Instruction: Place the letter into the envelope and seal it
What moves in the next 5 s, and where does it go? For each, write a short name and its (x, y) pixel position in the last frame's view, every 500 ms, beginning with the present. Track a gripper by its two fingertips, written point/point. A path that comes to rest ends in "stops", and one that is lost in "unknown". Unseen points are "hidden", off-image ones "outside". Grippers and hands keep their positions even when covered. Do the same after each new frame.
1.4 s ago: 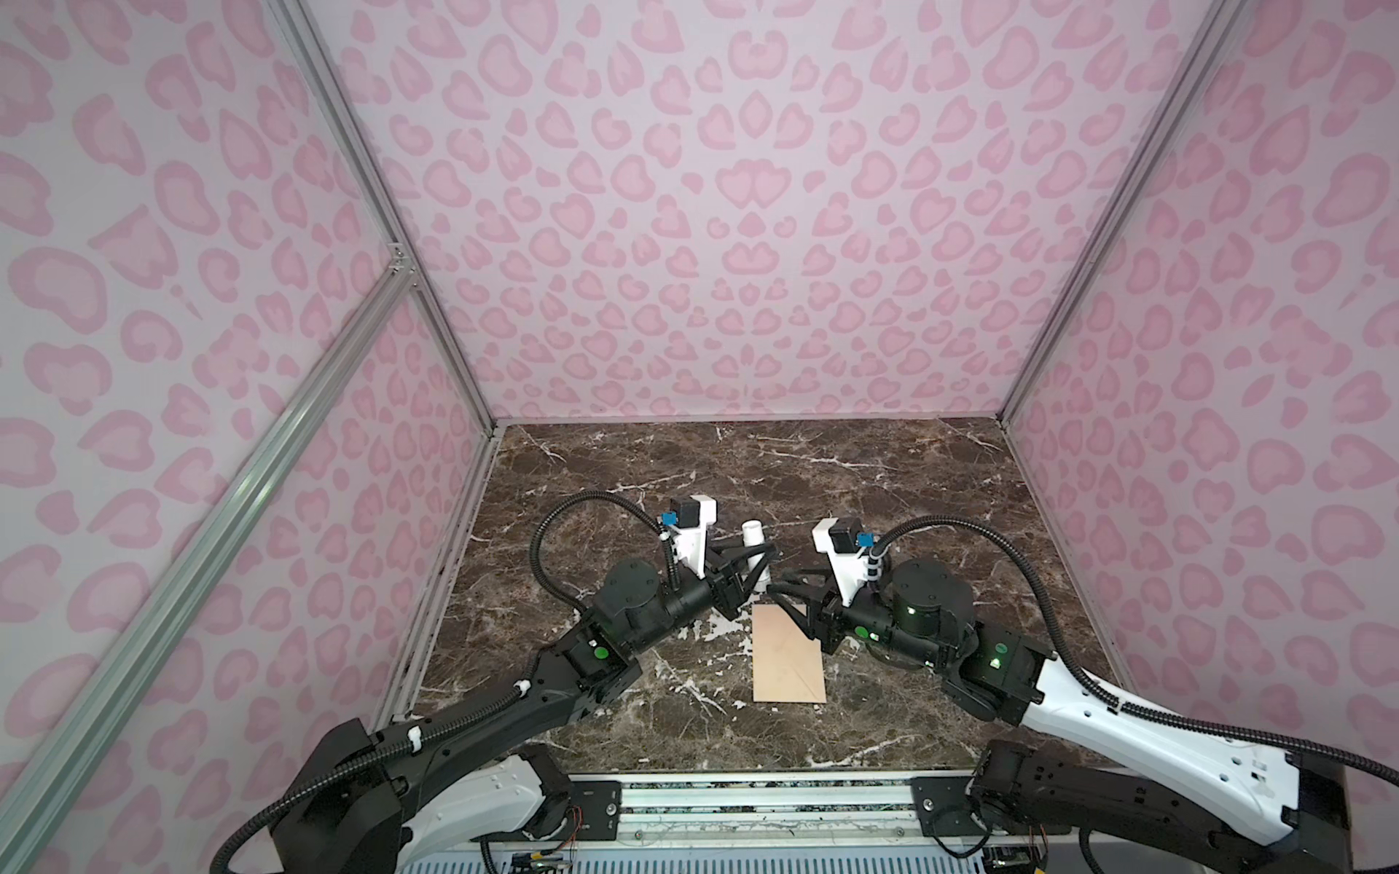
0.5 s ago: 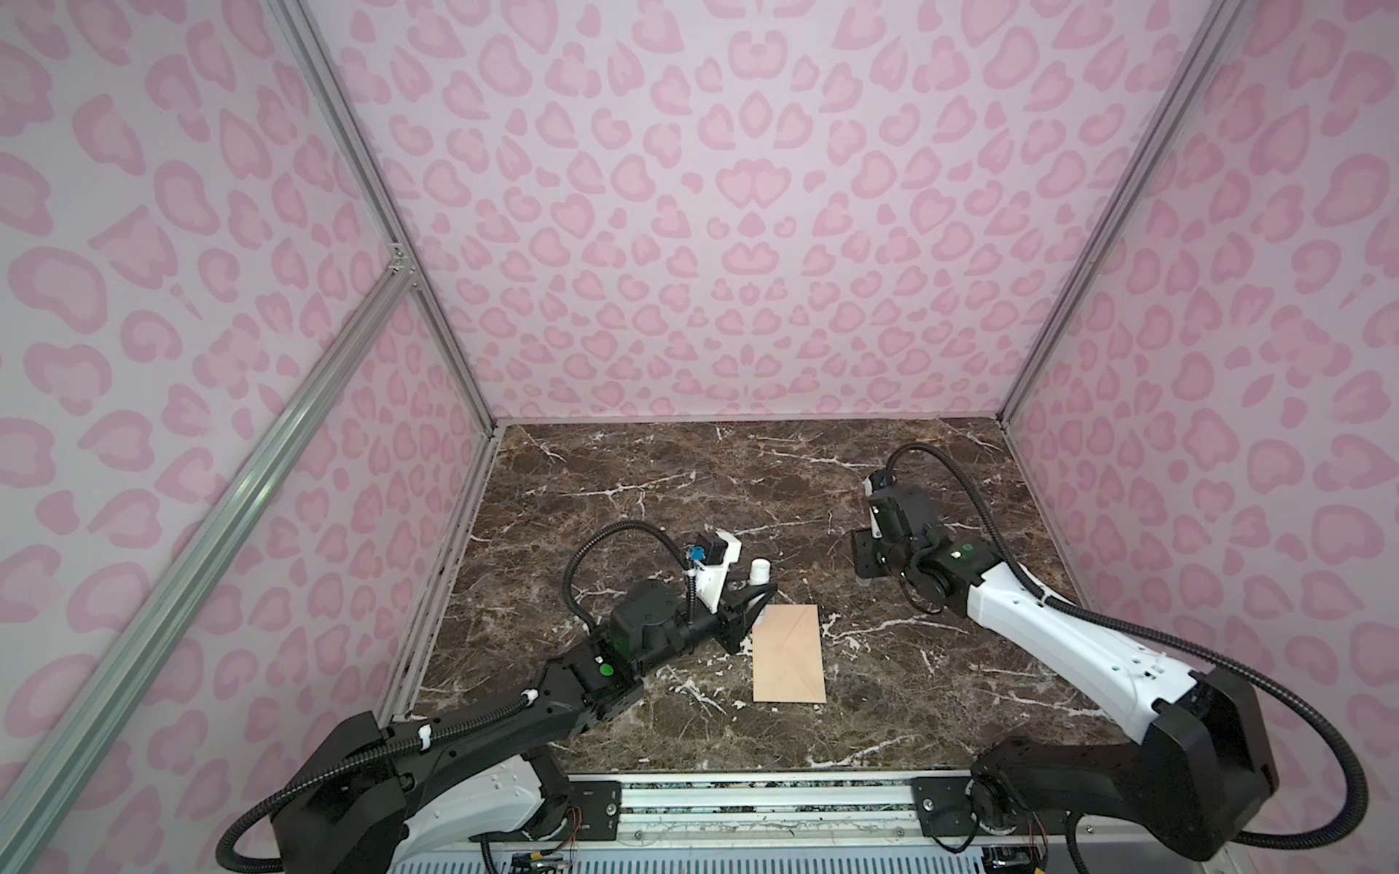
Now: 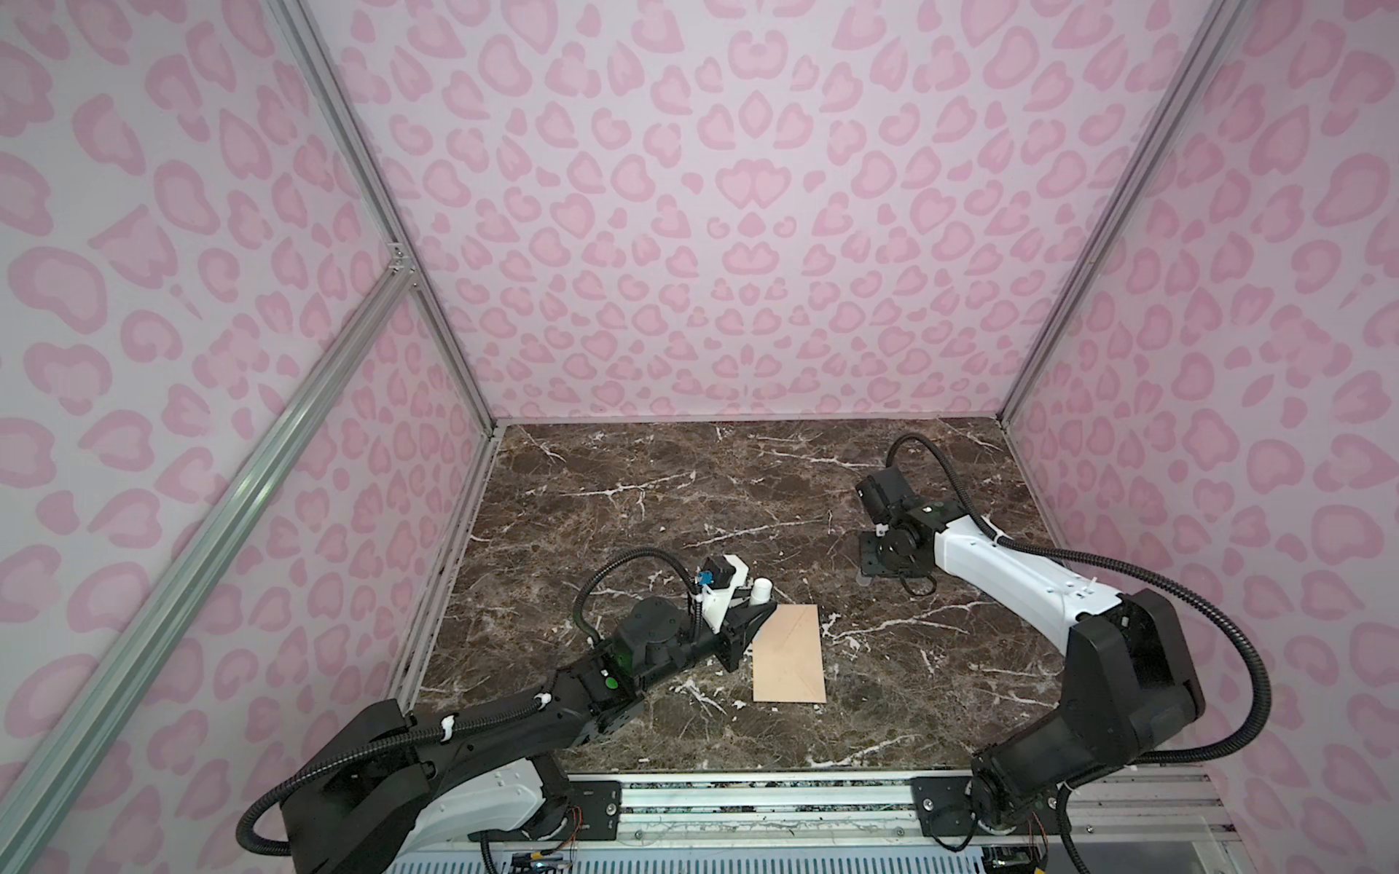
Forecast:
translucent glue cap: hidden hidden hidden hidden hidden hidden hidden (824, 581) (791, 599) (783, 594) (777, 590)
robot's right gripper: (869, 562)/(899, 562) (859, 570)/(887, 571) (857, 574)/(879, 575) (858, 575)/(877, 576) (860, 574)/(876, 575) (860, 575)/(874, 575) (859, 554)/(874, 554) (824, 586)/(836, 584) (798, 600)/(809, 597) (787, 593)/(797, 590) (779, 589)/(789, 587)

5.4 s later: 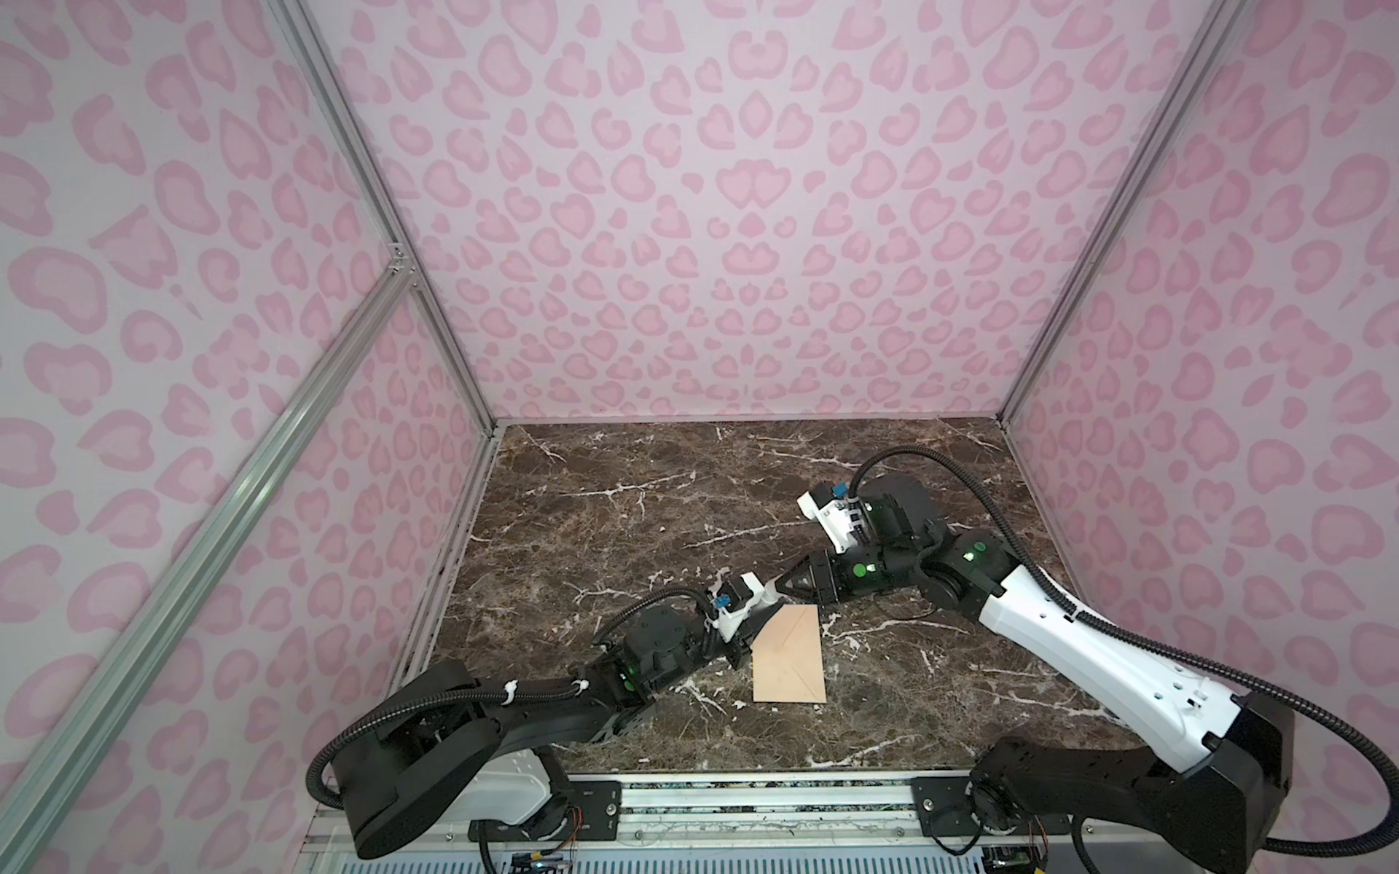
robot's right gripper: (776, 587)/(785, 585) (772, 587)/(782, 584) (769, 589)/(780, 585) (768, 591)/(780, 587) (768, 595)/(779, 590) (765, 599)/(776, 593) (759, 603)/(771, 596) (754, 605)/(766, 599) (753, 603)/(769, 594) (768, 577)/(795, 564) (789, 574)/(817, 563)

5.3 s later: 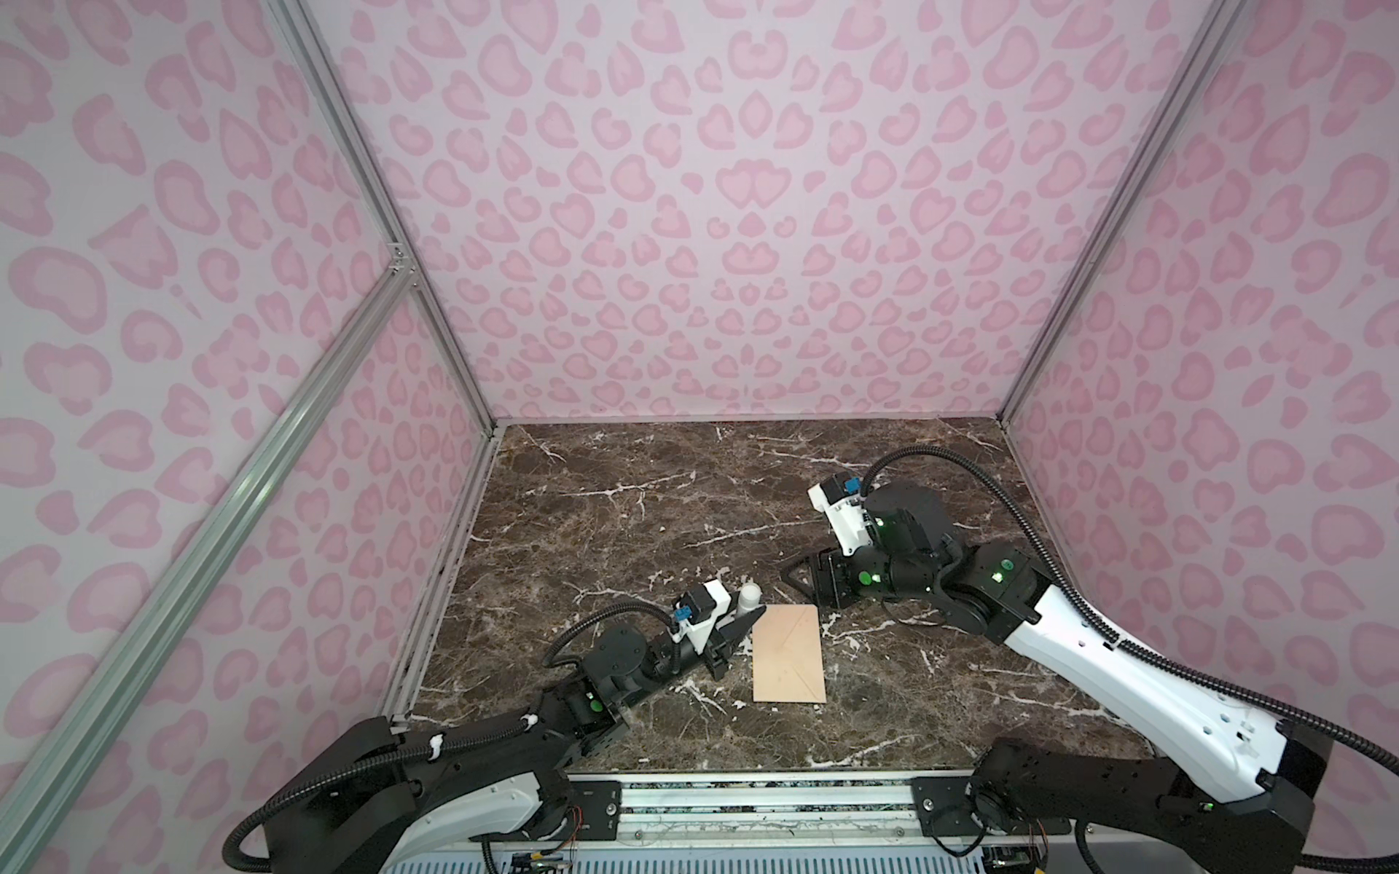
white glue stick: (732, 616) (733, 616) (734, 616) (734, 616) (734, 614) (725, 608) (717, 603) hidden (695, 648) stops
translucent glue cap: (750, 592) (750, 593) (750, 594) (750, 594) (750, 592) (736, 588) (726, 586) hidden (692, 669) stops
robot's left gripper: (755, 593)/(764, 607) (753, 594)/(763, 608) (754, 595)/(764, 608) (752, 595)/(762, 608) (754, 593)/(764, 606) (750, 587)/(760, 600) (717, 596)/(730, 605) (693, 615)/(707, 618) (695, 644)/(709, 644) stops
robot's right gripper: (782, 574)/(806, 565) (758, 571)/(778, 562) (744, 590)/(763, 578) (746, 589)/(760, 579) (754, 579)/(772, 568) (800, 529)/(825, 521) (812, 571)/(833, 563) (802, 596)/(822, 586) (798, 615)/(816, 601) stops

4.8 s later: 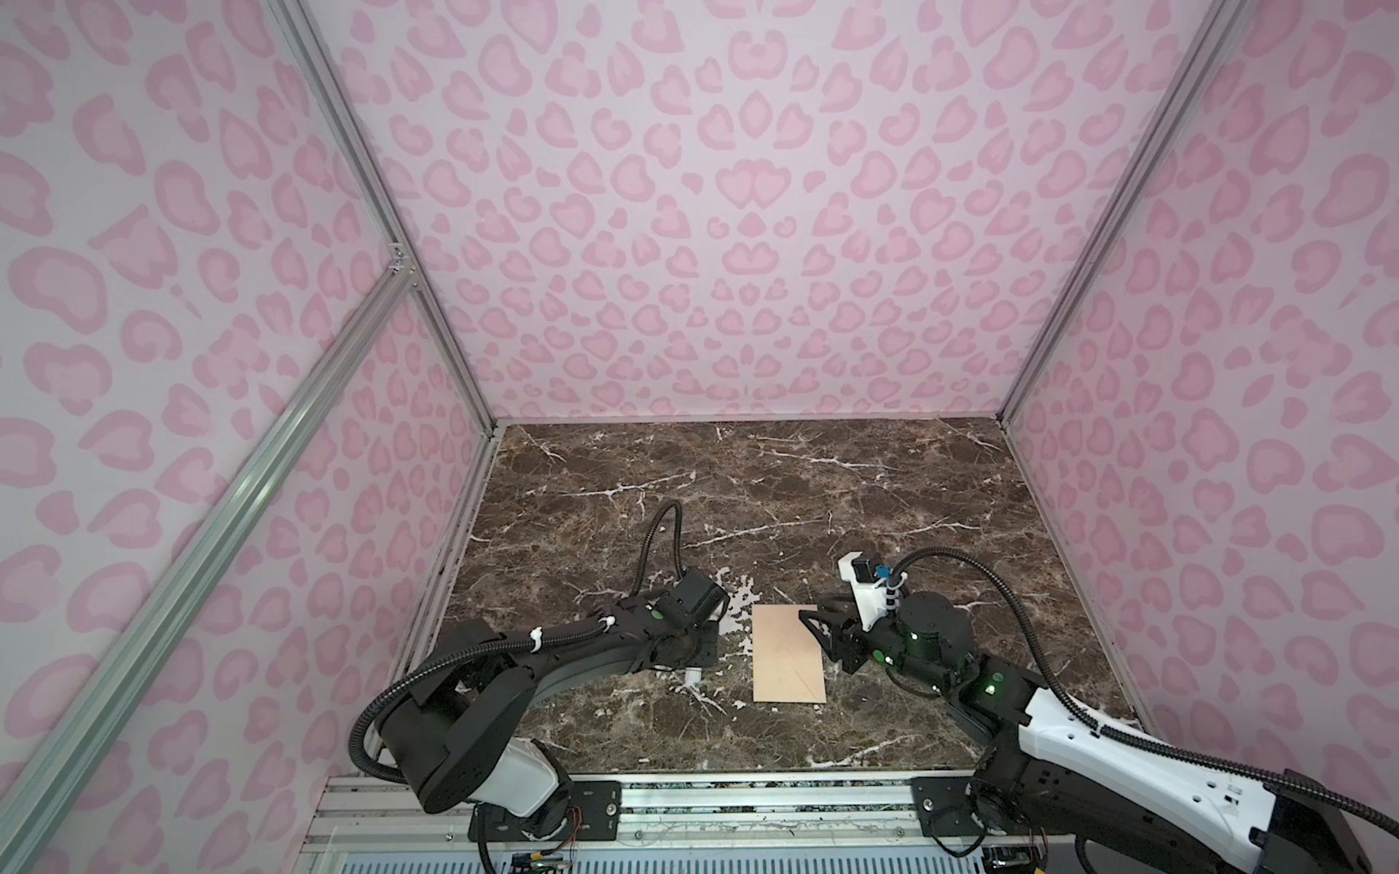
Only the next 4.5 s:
robot's left gripper: (691, 647)/(710, 647) (688, 645)/(715, 645) (689, 640)/(724, 640) (663, 580)/(705, 580) (566, 541)/(616, 532) (489, 562)/(542, 537) (477, 571)/(529, 546) (495, 559)/(546, 541) (519, 543)/(571, 530) (520, 543)/(574, 530)
robot's right gripper: (800, 614)/(818, 600) (801, 613)/(819, 600) (801, 613)/(819, 600) (802, 599)/(822, 586) (882, 540)/(914, 539) (949, 544)/(988, 551) (941, 531)/(978, 537) (934, 532)/(972, 536) (932, 531)/(973, 535) (926, 529)/(984, 537)

